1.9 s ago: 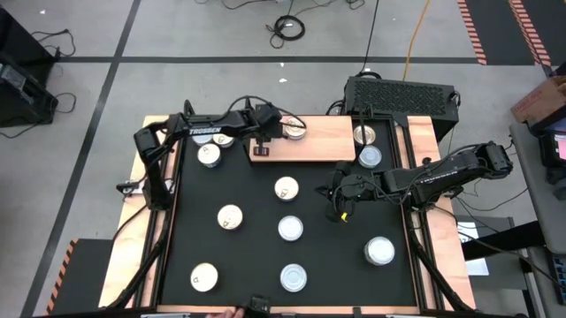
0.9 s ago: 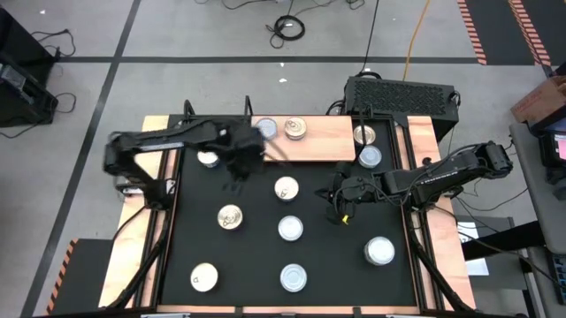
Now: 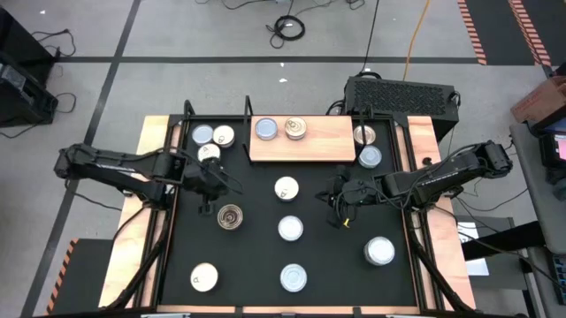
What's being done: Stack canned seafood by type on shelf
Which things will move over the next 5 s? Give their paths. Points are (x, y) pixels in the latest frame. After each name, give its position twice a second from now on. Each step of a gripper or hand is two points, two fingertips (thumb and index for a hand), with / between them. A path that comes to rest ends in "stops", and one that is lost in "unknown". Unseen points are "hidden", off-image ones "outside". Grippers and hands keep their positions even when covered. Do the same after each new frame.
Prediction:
silver can: (290, 228) (290, 228) (290, 228) (290, 228) (290, 228) (290, 228) (290, 228) (293, 220) (295, 212) (308, 195) (322, 155)
left gripper: (225, 177)/(221, 192) (243, 188)/(237, 203) (254, 194)/(248, 208) (267, 201)/(259, 219) (281, 208)/(271, 230) (294, 215)/(283, 240) (294, 216)/(284, 240) (296, 209)/(286, 232) (297, 200)/(289, 224) (307, 183)/(302, 207) (318, 143)/(319, 168)
right gripper: (315, 194)/(316, 198) (315, 194)/(316, 198) (315, 194)/(316, 198) (315, 194)/(316, 198) (315, 194)/(316, 198) (315, 194)/(316, 198) (315, 194)/(316, 198) (316, 194)/(317, 198) (324, 194)/(324, 197) (327, 194)/(328, 198) (330, 188)/(331, 192)

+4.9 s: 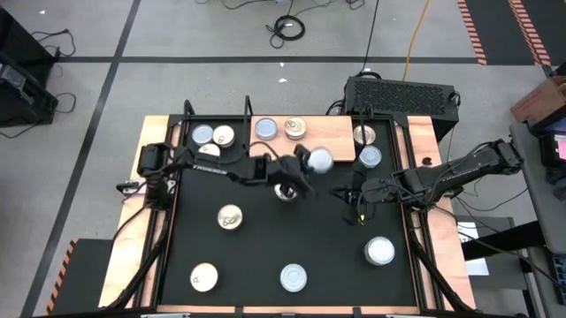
silver can: (319, 161) (332, 133) (329, 125) stops
left gripper: (316, 148)/(316, 173) (325, 123)/(331, 146) (323, 116)/(329, 136) (322, 117)/(329, 137) (321, 117)/(328, 137) (321, 116)/(328, 137) (321, 116)/(328, 137) (323, 115)/(330, 138) (325, 116)/(331, 135) (319, 116)/(322, 129) (307, 115)/(309, 125)
human hand: outside outside (309, 312)/(283, 303) (308, 308)/(282, 299) (308, 307)/(282, 299) (309, 307)/(290, 297) (310, 308)/(297, 296) (310, 308)/(298, 298) (307, 304)/(295, 298) (296, 309)/(284, 306) (279, 312)/(265, 308)

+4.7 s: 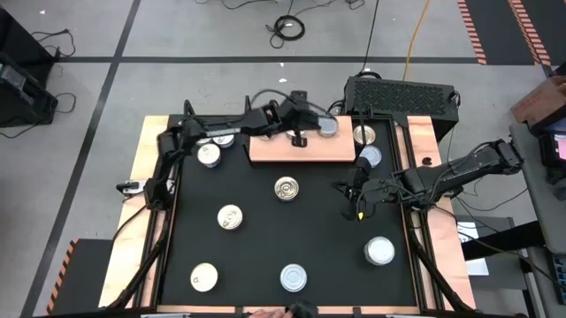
left gripper: (314, 115)/(317, 126) (302, 114)/(304, 124) (290, 114)/(291, 121) (284, 118)/(285, 123) (287, 126)/(288, 131) (289, 129)/(289, 134) (291, 135)/(291, 140) (299, 150)/(298, 155) (306, 157)/(305, 163) (307, 157)/(307, 163) (308, 145)/(308, 150)
human hand: (290, 313)/(278, 311) (271, 312)/(257, 307) (252, 311)/(235, 303) (241, 309)/(224, 301) (243, 306)/(228, 303) (244, 308)/(234, 307) outside outside outside outside outside

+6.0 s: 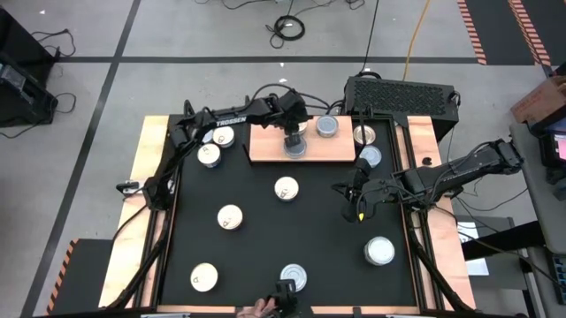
gold pull-tab can: (295, 126) (287, 126) (278, 125) (272, 125) stops
silver can: (327, 126) (327, 126) (327, 126) (327, 126) (327, 126) (327, 126) (327, 126) (322, 126) (312, 125) (300, 124) (295, 124)
left gripper: (309, 115)/(310, 120) (302, 116)/(303, 122) (295, 118)/(296, 123) (297, 114)/(298, 120) (311, 113)/(314, 119) (325, 114)/(328, 120) (327, 115)/(330, 121) (324, 111)/(327, 117) (319, 109)/(321, 115) (311, 106)/(314, 113) (309, 107)/(311, 113)
human hand: (272, 301)/(262, 300) (259, 302)/(249, 303) (245, 304)/(235, 306) (251, 306)/(241, 308) (283, 304)/(272, 305) (303, 301)/(292, 301) (304, 299)/(293, 299) (293, 296)/(283, 299) (280, 299)/(270, 301) (267, 299)/(256, 303) (265, 300)/(255, 305)

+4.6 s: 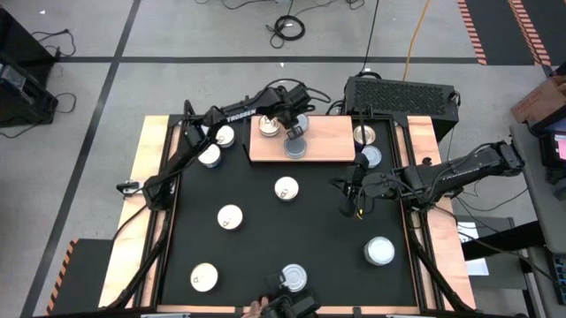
left gripper: (310, 106)/(313, 112) (308, 107)/(311, 113) (311, 109)/(313, 114) (295, 123)/(295, 129) (266, 174)/(265, 180) (256, 191)/(255, 198) (254, 193)/(254, 200) (254, 198)/(253, 205) (259, 217)/(257, 224) (264, 227)/(262, 233) (265, 227)/(264, 233)
right gripper: (329, 179)/(330, 183) (329, 179)/(330, 183) (330, 179)/(331, 183) (328, 186)/(329, 189) (318, 199)/(319, 203) (303, 205)/(304, 212) (288, 209)/(287, 218) (277, 214)/(276, 225) (295, 226)/(298, 234) (310, 238)/(314, 254) (302, 235)/(304, 252)

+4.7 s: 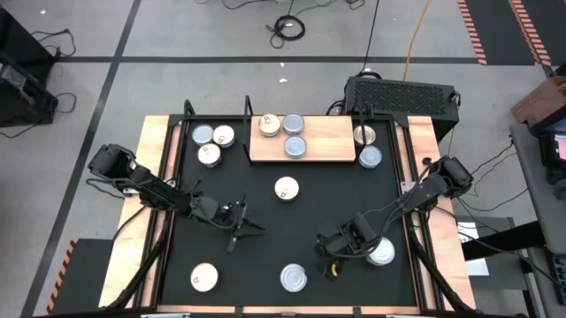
gold pull-tab can: (287, 188) (287, 188) (285, 189) (283, 190) (282, 192) (290, 195) (298, 187) (302, 193) stops
left gripper: (266, 229)/(264, 235) (264, 225)/(264, 231) (264, 223)/(263, 229) (264, 221)/(263, 226) (264, 219)/(263, 223) (264, 219)/(263, 223) (264, 219)/(263, 223) (266, 211)/(266, 216) (291, 208)/(291, 216) (298, 193)/(303, 208) (299, 188)/(306, 207)
right gripper: (316, 242)/(319, 261) (289, 230)/(290, 245) (287, 212)/(288, 230) (285, 194)/(287, 214) (284, 182)/(287, 204) (290, 183)/(294, 205) (297, 176)/(302, 197) (301, 181)/(306, 203) stops

